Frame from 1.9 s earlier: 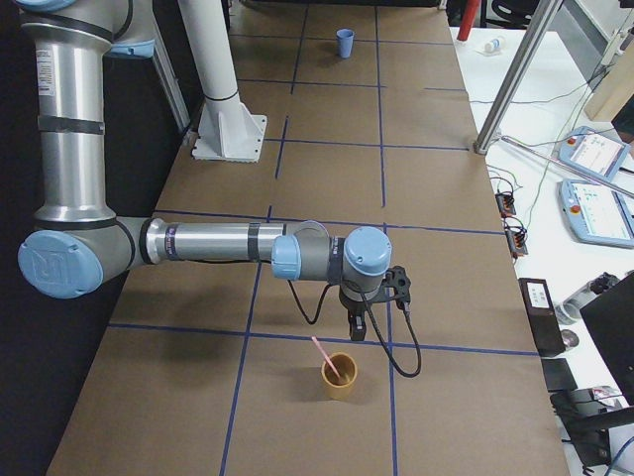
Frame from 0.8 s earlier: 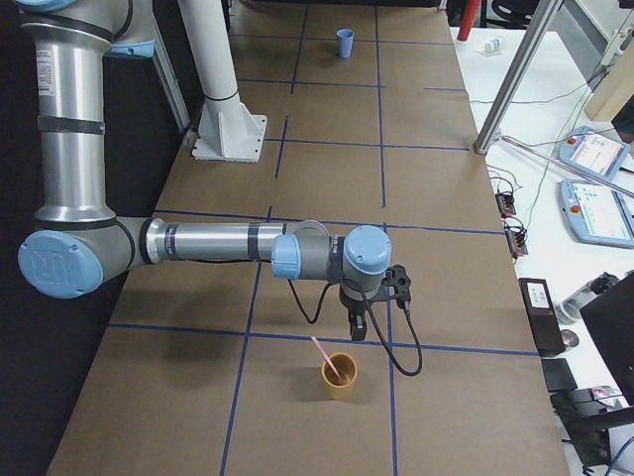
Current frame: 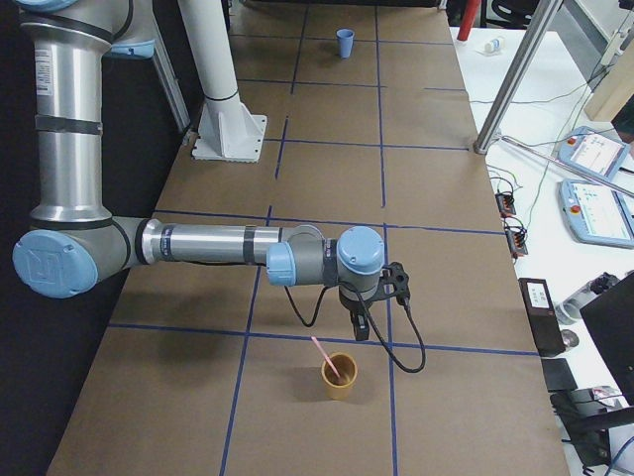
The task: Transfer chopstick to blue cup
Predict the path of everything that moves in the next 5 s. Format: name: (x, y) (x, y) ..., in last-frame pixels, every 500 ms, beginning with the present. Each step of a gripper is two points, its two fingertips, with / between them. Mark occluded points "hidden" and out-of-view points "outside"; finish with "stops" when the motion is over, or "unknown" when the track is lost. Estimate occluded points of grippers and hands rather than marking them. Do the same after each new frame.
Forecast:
blue cup: (345, 43) (345, 43) (345, 43) (349, 43) (353, 43) (355, 70) (356, 101) (358, 131) stops
robot's left gripper: outside/(348, 2) (350, 9)/(350, 17) (346, 26)/(346, 34) (345, 33)/(345, 39) (351, 37)/(351, 37) (354, 57)/(354, 57) (353, 108)/(353, 108) (355, 123)/(356, 123) (357, 122)/(357, 123) (357, 122)/(358, 123) (353, 98)/(359, 104)

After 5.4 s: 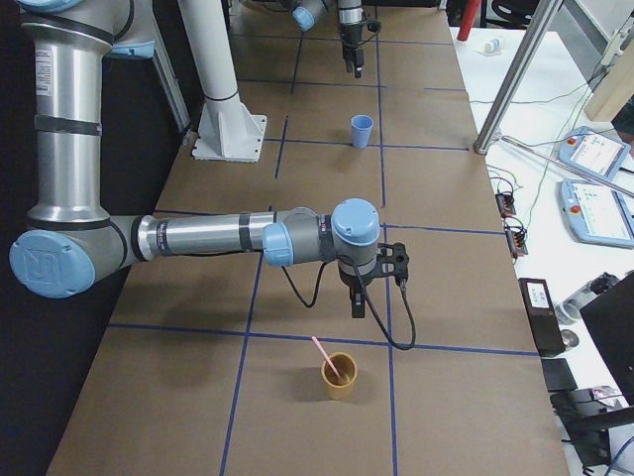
pink chopstick: (328, 361) (328, 361) (327, 365) (326, 368) (326, 369) (327, 370) (328, 370) (330, 355) (333, 313) (337, 270) (341, 224)
yellow-brown cup: (339, 375) (339, 375) (339, 375) (339, 375) (339, 375) (339, 375) (339, 375) (340, 376) (345, 376) (349, 377) (352, 377)
robot's right gripper: (357, 277)/(358, 311) (348, 301)/(339, 333) (323, 321)/(306, 351) (334, 318)/(318, 349) (337, 327)/(322, 358) (325, 341)/(312, 369) (319, 357)/(314, 366) (327, 346)/(325, 350) (326, 325)/(325, 328) (321, 275)/(320, 278) (347, 177)/(346, 180)

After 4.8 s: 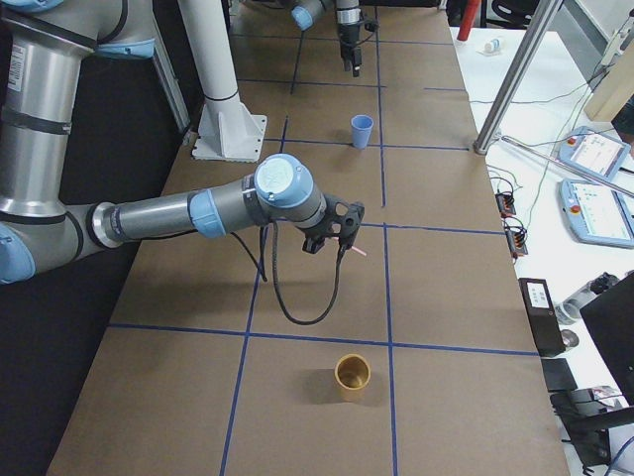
pink chopstick: (339, 241) (347, 184) (355, 127) (360, 102) (360, 109) (358, 113) (355, 115) stops
robot's left gripper: (349, 74)/(357, 79) (351, 71)/(359, 75) (353, 70)/(360, 74) (352, 71)/(360, 75) (352, 71)/(360, 75) (352, 71)/(360, 75) (352, 64)/(357, 70) (348, 40)/(350, 48) (348, 12)/(346, 19) outside/(347, 3) outside/(344, 4)
robot's right gripper: (337, 209)/(336, 212) (359, 119)/(357, 121) (355, 88)/(353, 90) (356, 85)/(354, 86) (356, 92)/(355, 94) (359, 94)/(354, 101) (377, 96)/(362, 114) (387, 152)/(375, 177) (372, 236)/(371, 268) (346, 293)/(351, 330) (325, 310)/(329, 348)

